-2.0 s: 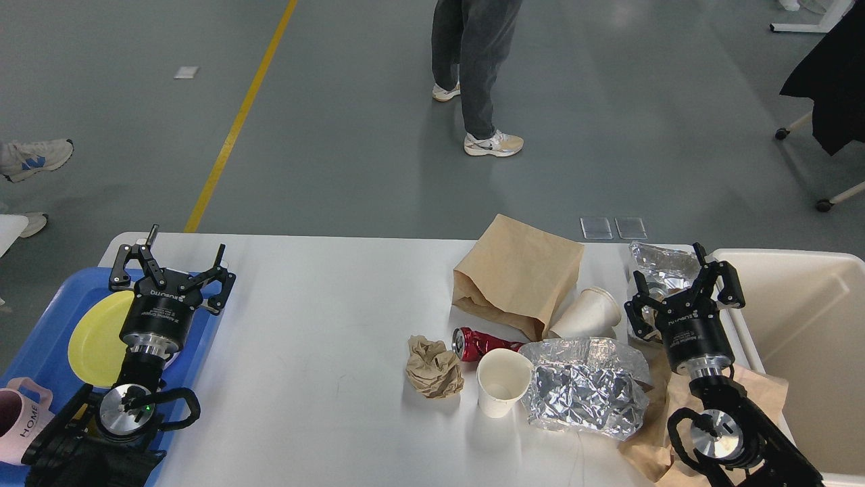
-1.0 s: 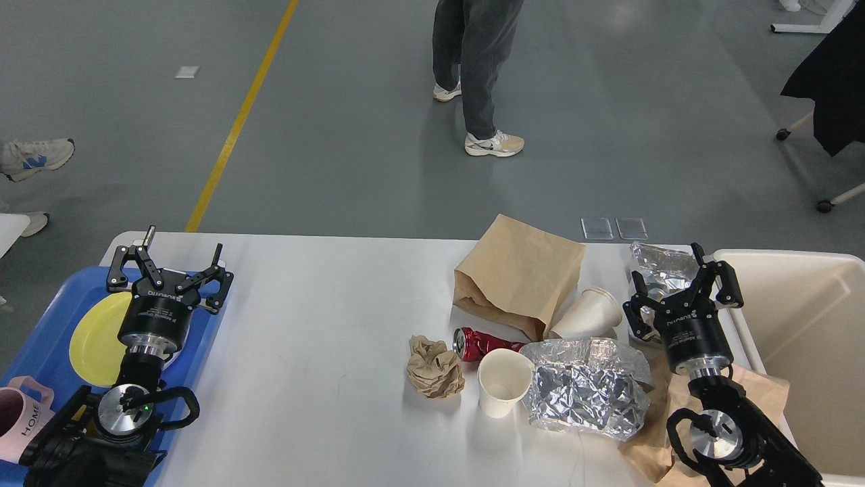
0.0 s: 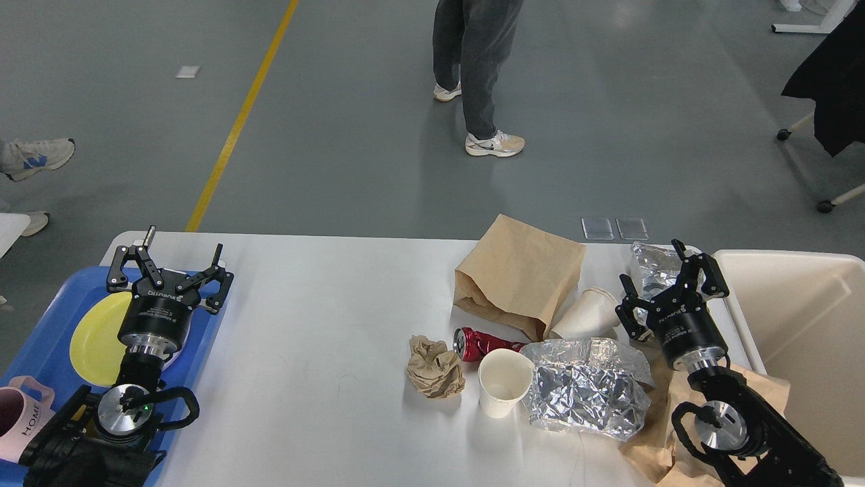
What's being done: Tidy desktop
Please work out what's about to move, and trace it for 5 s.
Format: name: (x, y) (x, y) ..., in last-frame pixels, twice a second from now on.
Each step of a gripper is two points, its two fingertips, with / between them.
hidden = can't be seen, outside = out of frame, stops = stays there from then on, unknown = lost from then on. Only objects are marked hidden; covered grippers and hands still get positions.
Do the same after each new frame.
robot's right gripper: (667, 238)/(621, 270) (669, 235)/(625, 270) (704, 201)/(677, 247) (678, 209)/(728, 227) (705, 249)/(789, 238) (698, 265)/(792, 258) (581, 230)/(651, 225) (544, 236)/(594, 243) (533, 260)/(577, 277) (518, 278)/(559, 294) (532, 294)/(532, 294)

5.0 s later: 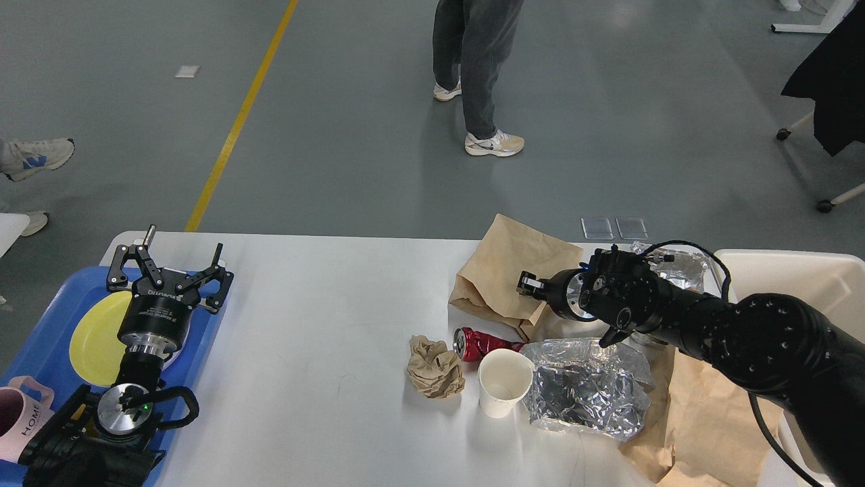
flat brown paper bag: (515, 276) (503, 288) (523, 255) (617, 246) (711, 259) (856, 277) (838, 364) (822, 400) (824, 413) (827, 426) (827, 429)
robot's right gripper: (532, 294)/(532, 294) (532, 300)/(532, 300) (547, 265)/(547, 265) (685, 241)/(685, 241) (764, 260)/(764, 260) outside outside (834, 423)/(834, 423) (817, 394)/outside (836, 403)/outside (831, 338)/outside

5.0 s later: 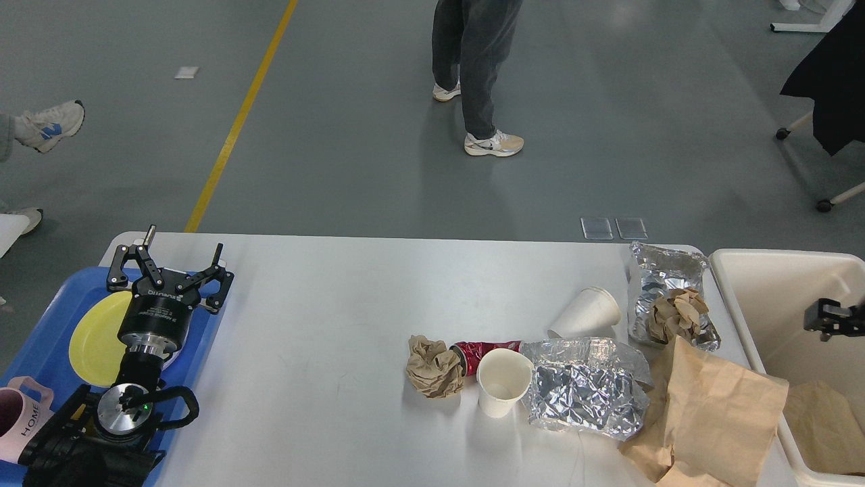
creased brown paper bag: (708, 419) (708, 419) (708, 419) (708, 419) (708, 420) (707, 422) (708, 430) (714, 435) (714, 430) (732, 409) (812, 362)
crumpled empty foil tray: (587, 387) (587, 387) (587, 387) (587, 387) (587, 387) (587, 387) (600, 394) (621, 393) (590, 394) stops
robot's right gripper: (831, 338)/outside (766, 298)/(861, 286) (682, 312)/(764, 305) (670, 358)/(739, 357) (653, 382)/(714, 384) (661, 400)/(716, 405) (668, 419)/(703, 424) (688, 432)/(688, 432) (690, 426)/(690, 426) (709, 405)/(709, 405) (802, 331)/(802, 331)

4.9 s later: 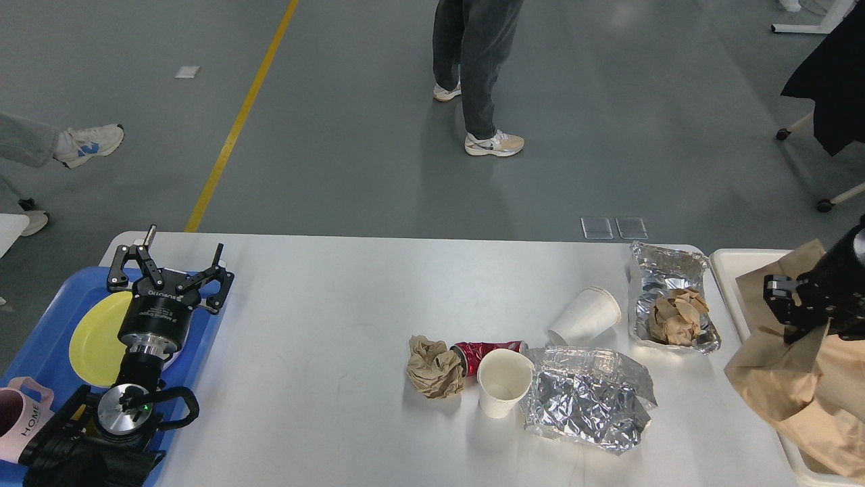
creased brown paper bag: (806, 365) (842, 345) (859, 358) (849, 374) (838, 390) (826, 396) (818, 390) (806, 390) stops
robot's right gripper: (788, 343)/(788, 343) (836, 319)/(836, 319) outside (862, 356)/(862, 356) (842, 390)/(842, 390) (822, 405)/(822, 405) (799, 373)/(863, 397) (806, 354)/outside (835, 329)/outside (761, 301)/(850, 301) (701, 301)/(789, 285)

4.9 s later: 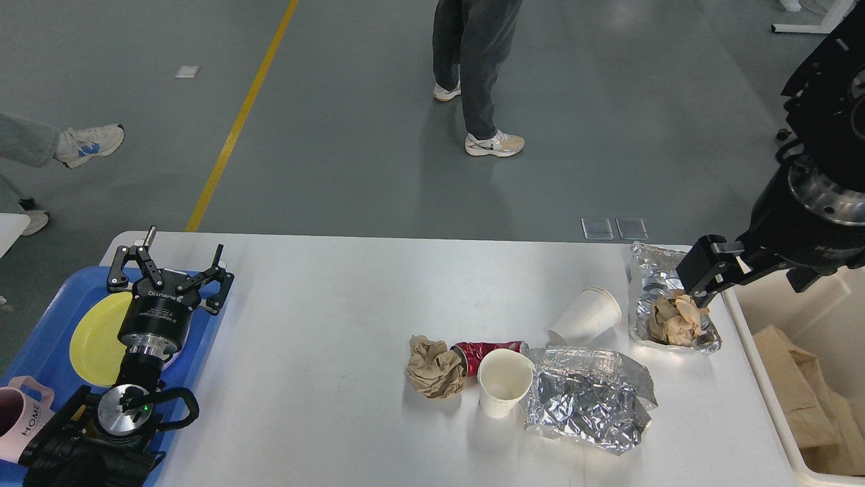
crumpled empty foil tray: (589, 398) (589, 398) (589, 398) (589, 398) (589, 398) (585, 392) (637, 362) (676, 311) (804, 303) (831, 333) (831, 366)
robot's right gripper: (701, 300)/(790, 284) (689, 303)/(769, 294) (655, 376)/(721, 375) (619, 404)/(678, 411) (637, 411)/(637, 411) (638, 414)/(638, 414) (687, 405)/(687, 405) (750, 341)/(750, 341) outside outside outside

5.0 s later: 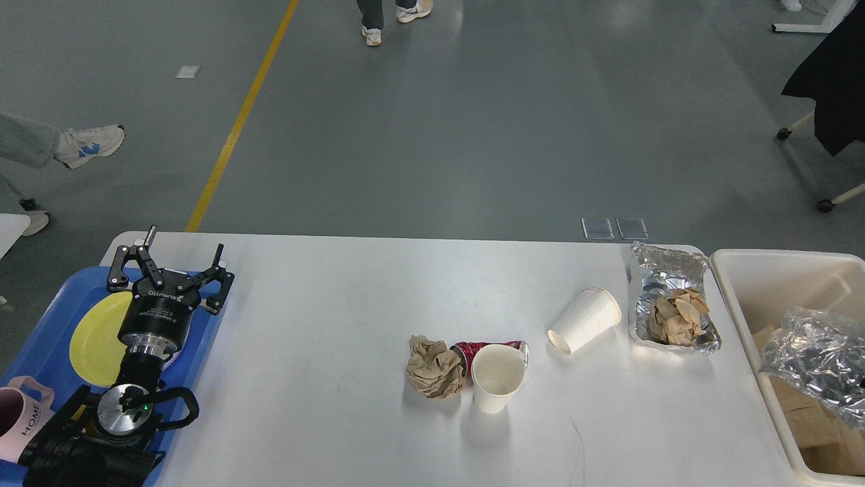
crumpled empty foil tray: (831, 365) (828, 380) (825, 396) (811, 414) stops
robot's right gripper: outside outside outside outside outside (816, 319)/outside (713, 301)/(803, 283) (662, 321)/(745, 308) (647, 288)/(722, 280) (643, 264)/(701, 267) (611, 268)/(656, 276)

